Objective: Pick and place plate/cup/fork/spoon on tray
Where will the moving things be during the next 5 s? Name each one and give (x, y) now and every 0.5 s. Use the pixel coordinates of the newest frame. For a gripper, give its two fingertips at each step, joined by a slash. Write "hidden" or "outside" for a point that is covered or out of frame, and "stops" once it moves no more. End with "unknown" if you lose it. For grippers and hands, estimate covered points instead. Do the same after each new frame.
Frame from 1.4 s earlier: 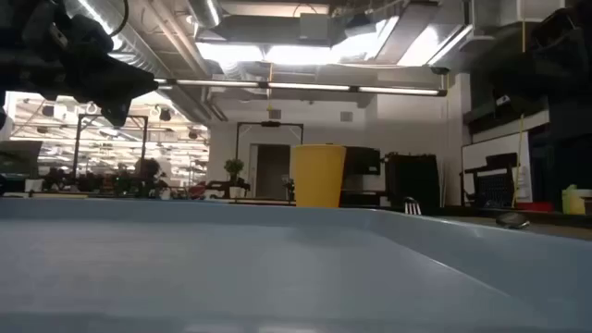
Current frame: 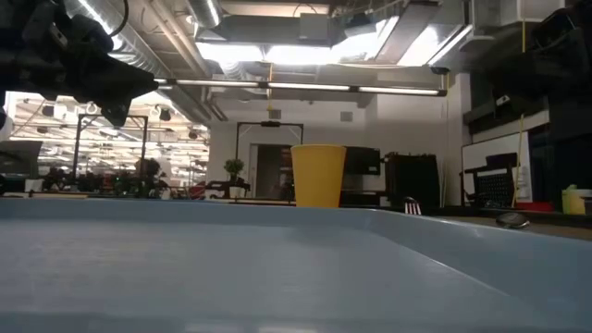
metal spoon: (516, 223) (516, 223) (516, 223) (516, 223) (516, 223) (516, 223) (516, 223) (499, 221) (477, 219) (464, 218) (464, 218)
robot's right gripper: (492, 60)/(478, 70) (492, 37)/(479, 52) (484, 15)/(473, 31) outside (428, 27)/(426, 44) (525, 173)/(530, 176) (538, 216)/(544, 212) (509, 221)/(516, 217) (478, 219)/(486, 218) (451, 212)/(461, 215) (456, 221)/(470, 224)

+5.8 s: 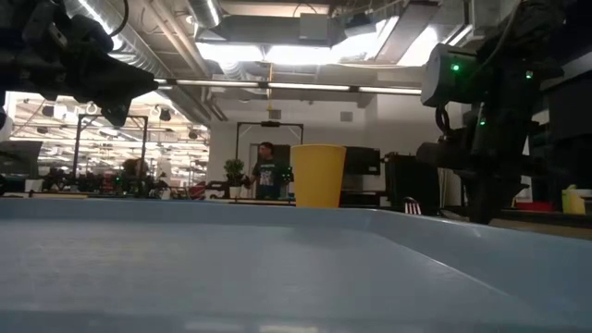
metal spoon: (466, 218) (446, 160) (411, 168) (373, 194) (356, 221) (370, 249) (378, 260) stops
robot's right gripper: (470, 229)/(471, 229) (410, 180)/(410, 180) outside (278, 136)/(279, 137) (336, 215)/(338, 216) (337, 217)/(352, 222) (347, 174)/(360, 178) (417, 135)/(426, 135) (438, 148)/(445, 146) (395, 180)/(402, 183) (403, 205)/(410, 208)

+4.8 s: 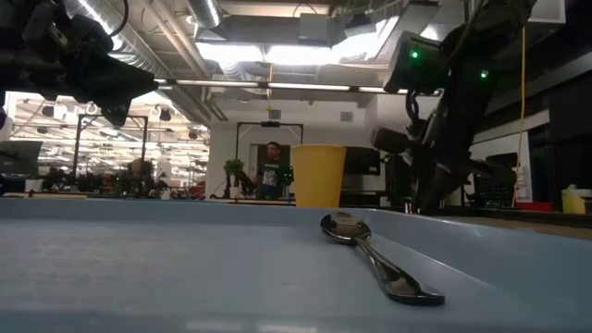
fork with orange handle: (413, 210) (413, 210) (420, 211) (434, 212) stops
robot's right gripper: (405, 207)/(411, 210) (399, 207)/(406, 209) (411, 220)/(418, 222) (411, 195)/(417, 196) (407, 159)/(414, 160) (460, 202)/(467, 202) (429, 204)/(437, 205) (423, 196)/(436, 198) (422, 205)/(441, 208) (435, 213)/(454, 215) (429, 224)/(448, 225)

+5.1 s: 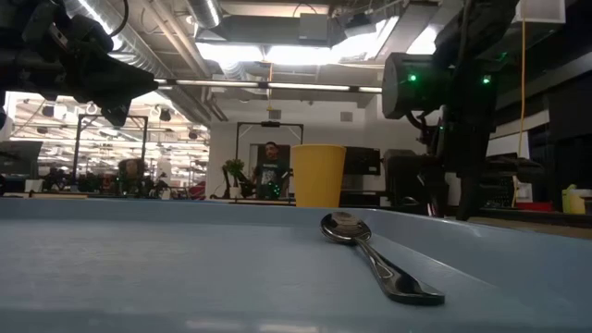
fork with orange handle: (434, 212) (434, 204) (425, 168) (370, 174) (272, 244) (297, 252) (309, 253) (308, 260) stops
robot's right gripper: (431, 224)/(449, 226) (442, 222)/(443, 222) (409, 163)/(409, 163) (334, 161)/(334, 161) (261, 215)/(261, 215) (281, 217)/(289, 220) (290, 218)/(303, 222) (280, 185)/(303, 194) (302, 76)/(315, 79) (307, 54)/(316, 55) (359, 58)/(367, 59)

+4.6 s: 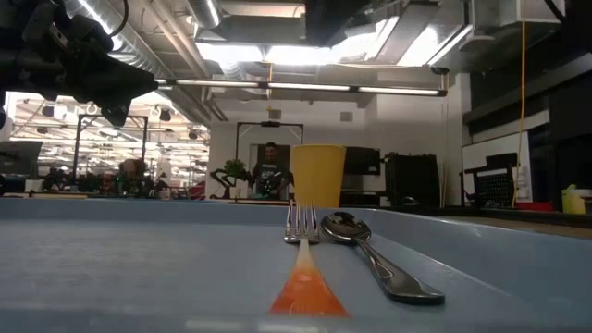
yellow cup: (318, 177) (318, 177) (318, 177) (318, 177) (318, 177) (318, 177) (318, 177) (303, 167) (288, 157) (277, 150) (277, 157)
robot's right gripper: (309, 41)/(318, 41) (343, 57)/(351, 60) (308, 98)/(314, 103) (298, 121)/(305, 123) (286, 114)/(298, 116) (285, 139)/(302, 143) (288, 164)/(302, 167) (288, 143)/(289, 144) (264, 71)/(264, 71) (247, 102)/(247, 103) (253, 127)/(256, 128)

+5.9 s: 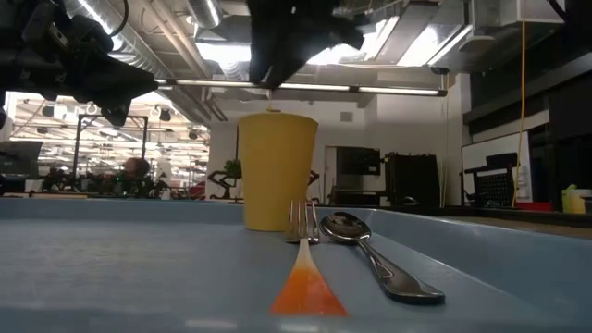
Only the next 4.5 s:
robot's right gripper: (253, 75)/(268, 82) (264, 20)/(281, 29) outside outside outside (278, 63)/(278, 80) (408, 110)/(397, 123) (463, 116)/(450, 127) (475, 105)/(461, 114) (478, 122)/(468, 129)

